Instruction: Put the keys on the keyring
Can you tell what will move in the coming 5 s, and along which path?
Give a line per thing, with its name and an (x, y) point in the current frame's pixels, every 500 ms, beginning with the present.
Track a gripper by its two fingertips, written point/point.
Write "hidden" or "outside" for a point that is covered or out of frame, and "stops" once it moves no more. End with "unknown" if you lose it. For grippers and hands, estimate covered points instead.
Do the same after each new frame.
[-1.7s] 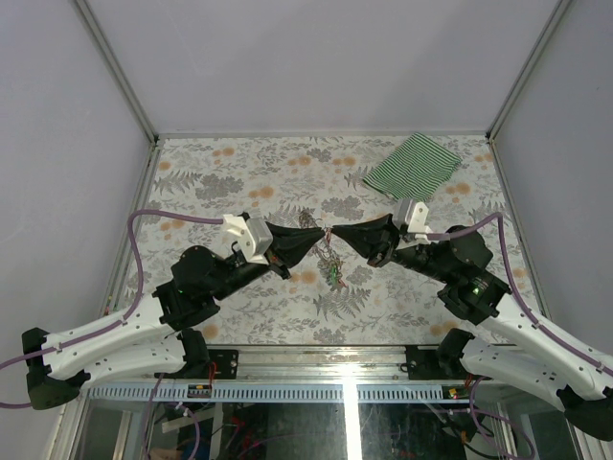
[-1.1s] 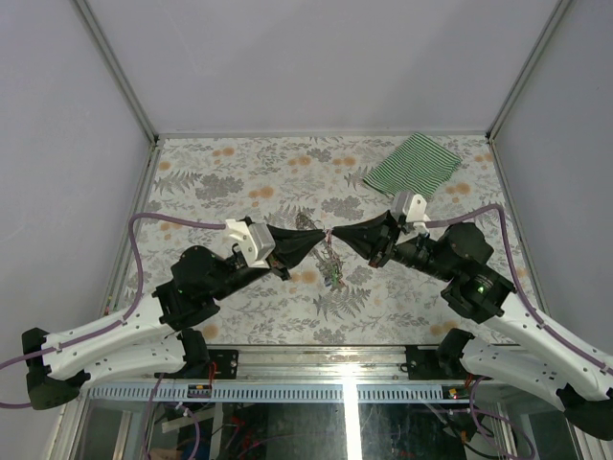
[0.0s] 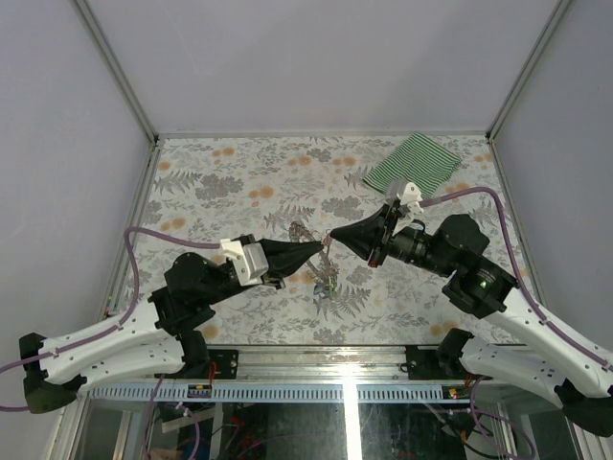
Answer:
large keyring with tagged keys: (316, 258) (319, 264) (321, 272) (308, 266) (303, 265) (303, 270) (317, 283) (322, 286) stops
key with red tag: (328, 241) (330, 241) (345, 250) (333, 280) (317, 298) (316, 302) stops
robot's left gripper: (324, 246)/(324, 246) (323, 250)/(324, 250) (325, 259)/(325, 259) (312, 256)/(312, 256) (303, 251)/(304, 251) (308, 259)/(308, 260) (322, 274)/(322, 274) stops
robot's right gripper: (332, 232)/(332, 232) (334, 234)/(334, 234) (349, 241)/(349, 241) (337, 276)/(337, 276) (325, 296)/(330, 293) (336, 255)/(346, 244) (343, 270)/(345, 252) (331, 281)/(330, 268) (329, 281)/(328, 269) (326, 277)/(326, 271) (326, 273)/(326, 273)

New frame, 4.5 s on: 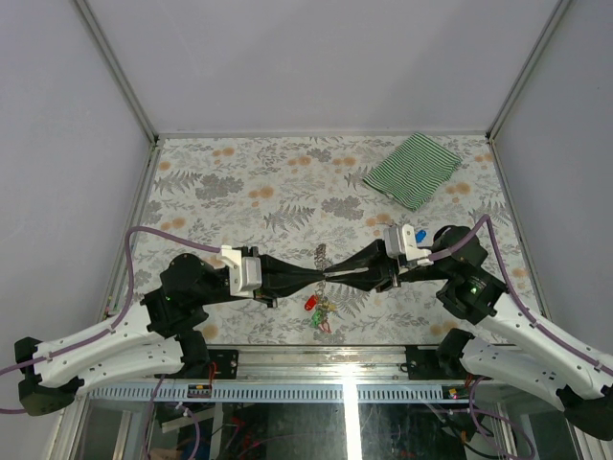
large keyring with tagged keys: (321, 286) (323, 285) (325, 284) (327, 284) (327, 284) (327, 284) (336, 283) (357, 285) (364, 282) (385, 281) (381, 293)
robot's left gripper: (327, 277)/(327, 277) (327, 275)/(327, 275) (324, 266)/(325, 280) (329, 271)/(330, 280) (330, 276)/(330, 276) (330, 276)/(330, 276) (316, 252)/(320, 271) (313, 238)/(324, 254) (311, 241)/(328, 255) (310, 268)/(330, 274) (306, 283)/(328, 294)
robot's right gripper: (326, 277)/(326, 271) (326, 273)/(326, 273) (334, 271)/(334, 271) (334, 271)/(334, 271) (334, 271)/(334, 271) (333, 271)/(333, 270) (344, 270)/(344, 270) (353, 269)/(353, 269) (363, 264)/(363, 264) (381, 264)/(381, 264) (385, 279)/(385, 279)

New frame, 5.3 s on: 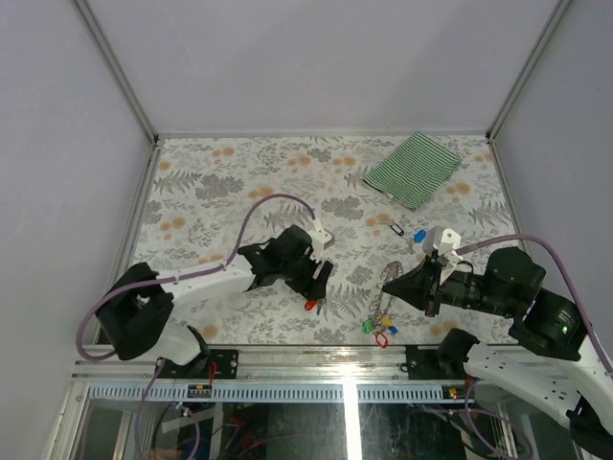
large keyring with tagged keys: (385, 302) (376, 307) (371, 301) (377, 301) (379, 307) (374, 301) (373, 300) (375, 303) (381, 292) (368, 288) (349, 278)
key with red tag: (313, 303) (313, 303) (313, 303) (313, 303) (313, 303) (313, 303) (313, 303) (313, 305) (321, 275) (324, 254) (317, 253)
robot's left gripper: (308, 282)/(324, 294) (314, 285)/(324, 296) (318, 289)/(325, 299) (320, 292)/(325, 299) (319, 290)/(323, 296) (319, 292)/(322, 296) (320, 293)/(322, 296) (321, 295)/(321, 295) (325, 267)/(325, 267) (330, 243)/(330, 243) (315, 248)/(315, 248)
robot's right gripper: (382, 286)/(382, 286) (382, 291)/(382, 291) (381, 290)/(381, 290) (380, 290)/(380, 290) (380, 290)/(380, 290) (380, 290)/(380, 290) (379, 290)/(379, 290) (380, 290)/(380, 290) (383, 277)/(383, 277) (373, 270)/(373, 270) (350, 268)/(350, 268)

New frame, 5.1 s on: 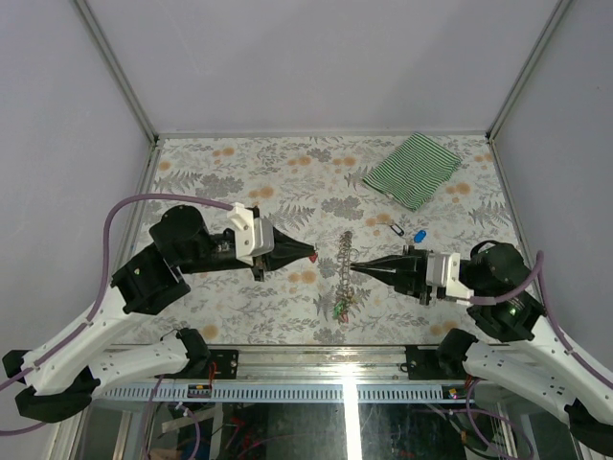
large keyring with tagged keys: (344, 274) (349, 271) (351, 270) (352, 271) (348, 265) (346, 267) (352, 271) (356, 268) (354, 263) (355, 263) (358, 274)
key with red tag: (314, 255) (318, 258) (320, 263) (323, 268) (326, 269) (328, 267) stops
robot's left gripper: (316, 250)/(316, 251) (317, 255)/(317, 255) (319, 258)/(319, 258) (325, 263)/(325, 263) (326, 264)/(326, 265) (327, 262)/(327, 262) stops
robot's right gripper: (350, 265)/(350, 265) (353, 261)/(353, 261) (355, 260)/(355, 260) (355, 259)/(355, 259) (352, 257)/(352, 257) (351, 255)/(351, 255) (351, 258)/(351, 258) (355, 257)/(355, 257) (357, 251)/(357, 251) (358, 249)/(358, 249) (361, 257)/(361, 257)

